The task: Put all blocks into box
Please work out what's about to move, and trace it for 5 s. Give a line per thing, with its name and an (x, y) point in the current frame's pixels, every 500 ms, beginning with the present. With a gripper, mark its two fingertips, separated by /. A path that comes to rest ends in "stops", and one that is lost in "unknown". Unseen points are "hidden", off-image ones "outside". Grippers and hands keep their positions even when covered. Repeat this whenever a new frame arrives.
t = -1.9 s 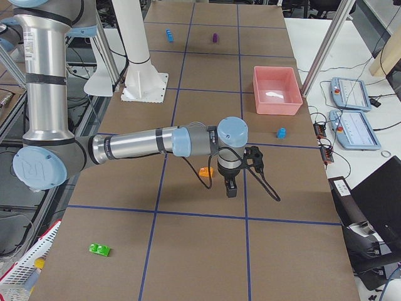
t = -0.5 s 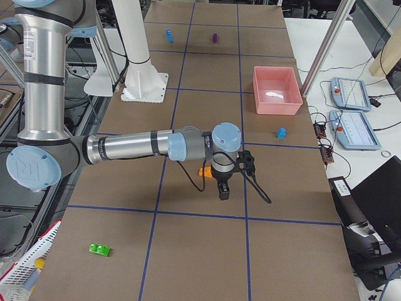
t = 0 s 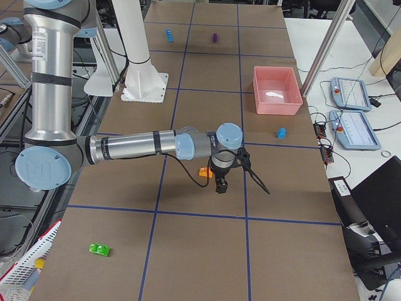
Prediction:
orange block: (206, 172) (206, 172) (206, 172) (210, 166) (222, 147) (235, 127) (253, 106) (266, 94) (268, 96) stops
robot's left gripper: outside/(220, 1) outside/(220, 1) outside/(220, 1) outside/(220, 1) outside/(219, 2) outside/(218, 3) (220, 8)/(219, 11) (221, 14)/(223, 17) (218, 22)/(224, 26) (219, 24)/(225, 28) (215, 31)/(222, 35)
robot's right gripper: (213, 171)/(218, 190) (213, 166)/(215, 184) (214, 162)/(214, 178) (210, 165)/(211, 181) (210, 167)/(210, 173) (229, 141)/(229, 147) (257, 99)/(257, 104) (277, 91)/(275, 95) (278, 88)/(276, 94) (281, 83)/(276, 94) (290, 92)/(284, 105)

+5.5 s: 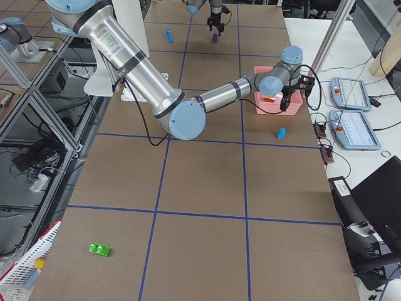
purple block: (215, 38) (215, 37) (216, 37) (224, 38) (237, 37) (248, 39) (263, 48) (278, 56) (271, 76) (267, 87) (267, 87)
small blue block: (281, 133) (281, 133) (281, 133) (281, 133) (281, 133) (281, 133) (281, 133) (281, 133) (286, 127) (292, 107) (293, 94)
robot's left gripper: (211, 32)/(219, 37) (210, 34)/(218, 39) (213, 39)/(217, 41) (219, 41)/(223, 42) (234, 41)/(238, 42) (253, 42)/(258, 43) (271, 53)/(275, 53) (274, 61)/(279, 61) (271, 67)/(278, 69) (270, 58)/(281, 60) (257, 40)/(267, 42)
robot's right gripper: (289, 97)/(284, 111) (293, 106)/(289, 121) (294, 117)/(290, 132) (285, 123)/(282, 138) (277, 126)/(275, 139) (282, 127)/(281, 139) (281, 127)/(279, 140) (281, 128)/(280, 140) (282, 130)/(282, 135) (293, 107)/(293, 111) (288, 84)/(287, 89)

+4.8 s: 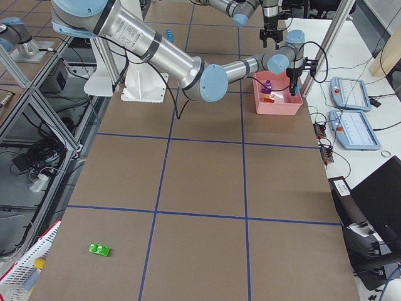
small blue block: (295, 90) (291, 98) (289, 103) stops
robot's left gripper: (265, 48)/(276, 50) (245, 33)/(252, 35) (220, 20)/(222, 23) (207, 13)/(203, 18) (199, 21)/(192, 25) (193, 27)/(185, 30) (190, 28)/(181, 31) (183, 30)/(172, 32) (176, 35)/(166, 37) (173, 37)/(164, 39) (170, 38)/(166, 39)
robot's right gripper: (293, 91)/(292, 95) (283, 81)/(281, 87) (277, 70)/(274, 82) (262, 86)/(259, 100) (236, 125)/(236, 142) (188, 174)/(187, 193) (138, 207)/(134, 228) (119, 220)/(112, 242) (110, 226)/(103, 249) (107, 226)/(99, 249) (105, 230)/(97, 253)

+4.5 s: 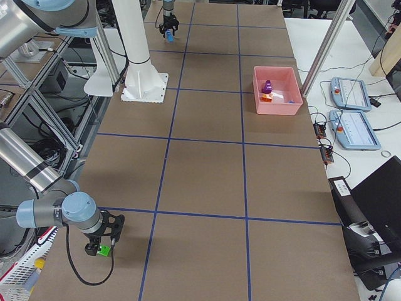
long blue block: (169, 36) (169, 35) (168, 33) (176, 34) (186, 36) (209, 40) (234, 48) (259, 57) (282, 65) hidden hidden
green block: (100, 250) (101, 250) (102, 250) (103, 250) (105, 250) (110, 246) (152, 210) (203, 167) (251, 125) (269, 95) hidden
robot's left gripper: (173, 37)/(164, 39) (170, 38)/(166, 39) (170, 36)/(167, 37) (175, 36)/(171, 36) (188, 39)/(184, 39) (213, 44)/(210, 44) (242, 56)/(241, 58) (271, 62)/(272, 64) (279, 62)/(282, 64) (273, 53)/(277, 56) (255, 43)/(257, 45)
robot's right gripper: (107, 226)/(99, 249) (105, 230)/(97, 253) (106, 238)/(96, 261) (106, 240)/(96, 262) (107, 241)/(99, 259) (110, 240)/(107, 248) (150, 218)/(147, 226) (213, 173)/(212, 180) (254, 122)/(254, 128) (272, 95)/(270, 100) (274, 88)/(273, 92)

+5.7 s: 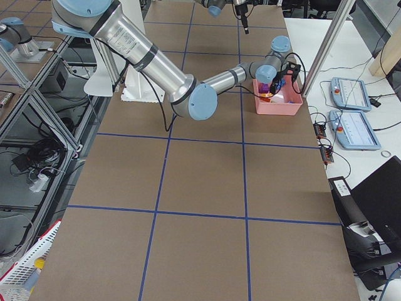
robot's left gripper: (247, 32)/(247, 35) (242, 22)/(241, 27) (235, 13)/(233, 19) (230, 3)/(227, 9) outside/(225, 5) stops
robot's right gripper: (278, 82)/(273, 94) (274, 117)/(271, 133) (250, 168)/(250, 188) (227, 193)/(227, 214) (235, 186)/(238, 207) (223, 178)/(226, 199) (218, 177)/(221, 198) (218, 174)/(221, 195) (219, 174)/(222, 195) (221, 172)/(224, 193) (225, 166)/(228, 187)

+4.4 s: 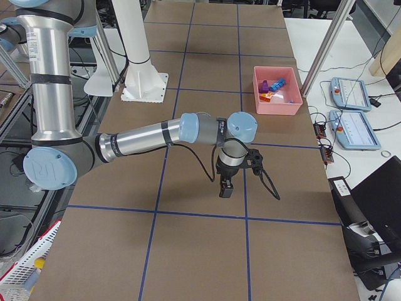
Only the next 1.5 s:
robot's right gripper: (220, 174)/(223, 195) (224, 166)/(227, 188) stops

